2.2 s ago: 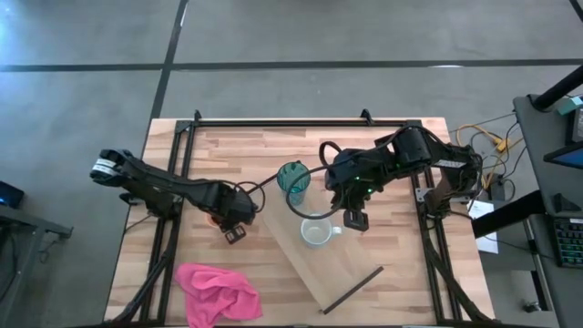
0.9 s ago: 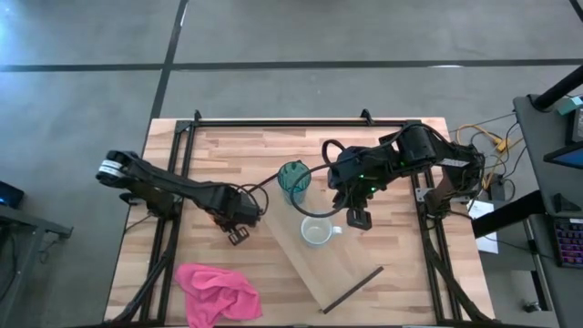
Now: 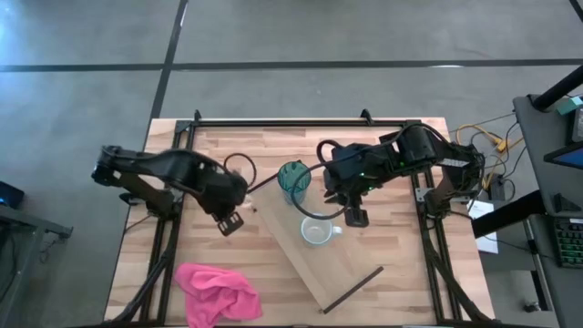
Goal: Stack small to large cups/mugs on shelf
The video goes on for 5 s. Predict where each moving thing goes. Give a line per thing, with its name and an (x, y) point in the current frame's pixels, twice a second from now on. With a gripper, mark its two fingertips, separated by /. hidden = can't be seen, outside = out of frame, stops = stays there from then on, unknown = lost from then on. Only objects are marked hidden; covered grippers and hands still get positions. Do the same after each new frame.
orange mug: (234, 198) (244, 199) (254, 200) (264, 200) (265, 200) (266, 198) (267, 195) (268, 193) (270, 191) (280, 181) (309, 162)
robot's left gripper: (229, 215)/(229, 215) (243, 212)/(243, 212) (249, 212)/(249, 212) (257, 211)/(257, 211) (258, 210)/(258, 210) (258, 209)/(258, 209) (260, 205)/(260, 205) (263, 205)/(263, 205) (262, 205)/(262, 205) (263, 199)/(264, 205) (261, 196)/(261, 203)
robot's right gripper: (326, 202)/(325, 198) (306, 188)/(306, 184) (300, 188)/(300, 181) (285, 194)/(285, 185) (282, 188)/(282, 179) (281, 190)/(282, 182) (282, 192)/(282, 184) (281, 189)/(281, 185) (281, 188)/(281, 186) (289, 196)/(289, 194) (308, 196)/(308, 196)

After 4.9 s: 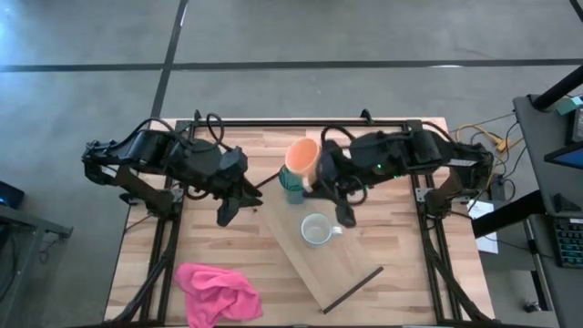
orange mug: (304, 161) (340, 180) (364, 226) (370, 267) (374, 274) (377, 269) (382, 267) (384, 263) (374, 260) (363, 258) (353, 260)
robot's left gripper: (261, 197)/(262, 203) (261, 197)/(262, 203) (262, 197)/(263, 203) (268, 202)/(268, 208) (266, 217)/(266, 224) (278, 217)/(278, 224) (288, 220)/(288, 227) (289, 220)/(289, 227) (290, 218)/(291, 225) (293, 219)/(293, 226) (294, 220)/(295, 227)
robot's right gripper: (303, 194)/(303, 194) (342, 210)/(342, 209) (401, 275)/(401, 274) (400, 293)/(399, 292) (406, 317)/(406, 317) (413, 300)/(412, 300) (412, 298)/(412, 297) (412, 296)/(411, 296) (402, 286)/(401, 286) (385, 283)/(385, 283) (378, 285)/(378, 285)

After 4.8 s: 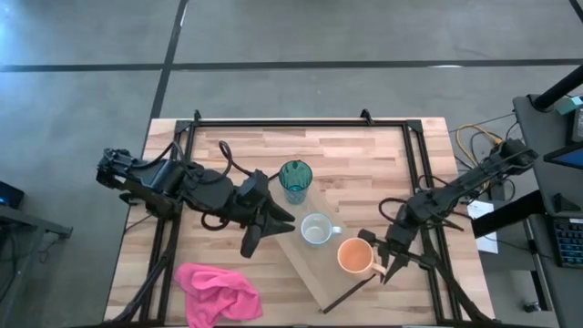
orange mug: (357, 258) (348, 262) (340, 266) (337, 266) (335, 263) (335, 263) (337, 264) (341, 263) stops
robot's right gripper: (382, 283)/(382, 283) (372, 286)/(372, 286) (363, 289)/(363, 289) (361, 290)/(360, 290) (355, 287)/(354, 287) (355, 288)/(349, 284) (359, 289)/(354, 286) (361, 289)/(357, 286) (363, 289)/(355, 285) (360, 287)/(353, 282) (366, 285)/(359, 280)

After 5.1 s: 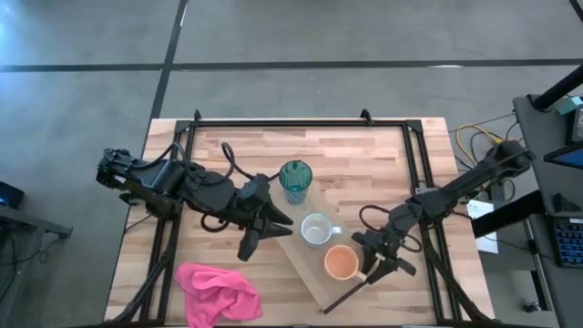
robot's left gripper: (293, 224)/(292, 231) (293, 225)/(293, 232) (293, 226)/(293, 233) (294, 224)/(294, 232) (294, 224)/(294, 232) (294, 224)/(293, 231) (293, 223)/(292, 231) (296, 215)/(297, 223) (309, 222)/(310, 229) (315, 227)/(316, 235) (315, 227)/(316, 234)
robot's right gripper: (368, 284)/(361, 279) (376, 273)/(370, 268) (374, 253)/(373, 251) (376, 263)/(376, 263) (366, 280)/(366, 280) (362, 280)/(362, 280) (365, 274)/(365, 274) (372, 253)/(372, 253) (361, 230)/(361, 230) (352, 235)/(352, 235) (340, 238)/(340, 238)

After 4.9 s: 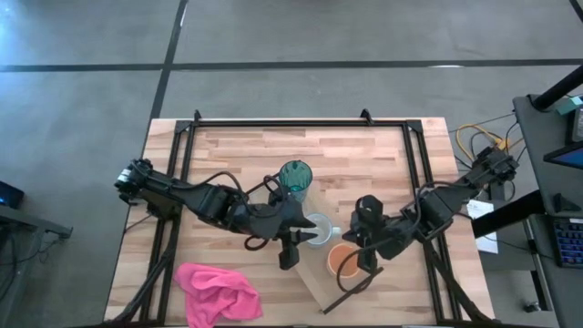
robot's left gripper: (315, 227)/(316, 234) (314, 227)/(316, 235) (314, 238)/(315, 245) (315, 241)/(316, 248) (314, 241)/(316, 248) (304, 230)/(305, 237) (279, 198)/(281, 205) (252, 181)/(254, 187) (228, 174)/(229, 180) (220, 178)/(221, 184) (218, 185)/(218, 190)
robot's right gripper: (343, 237)/(343, 237) (334, 241)/(334, 241) (326, 248)/(326, 248) (320, 241)/(320, 241) (325, 251)/(325, 251) (350, 243)/(350, 243) (365, 231)/(365, 231) (359, 196)/(359, 196) (360, 185)/(360, 185) (368, 183)/(368, 183) (370, 184)/(370, 184)

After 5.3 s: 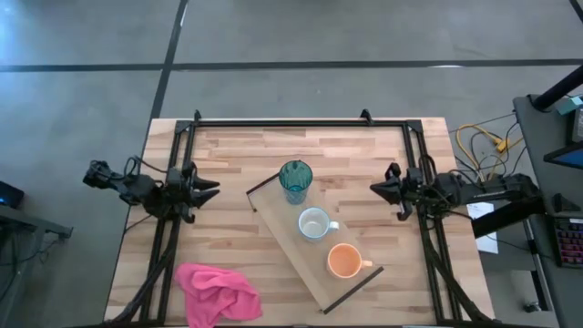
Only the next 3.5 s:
robot's left gripper: (220, 186)/(220, 192) (226, 196)/(225, 201) stops

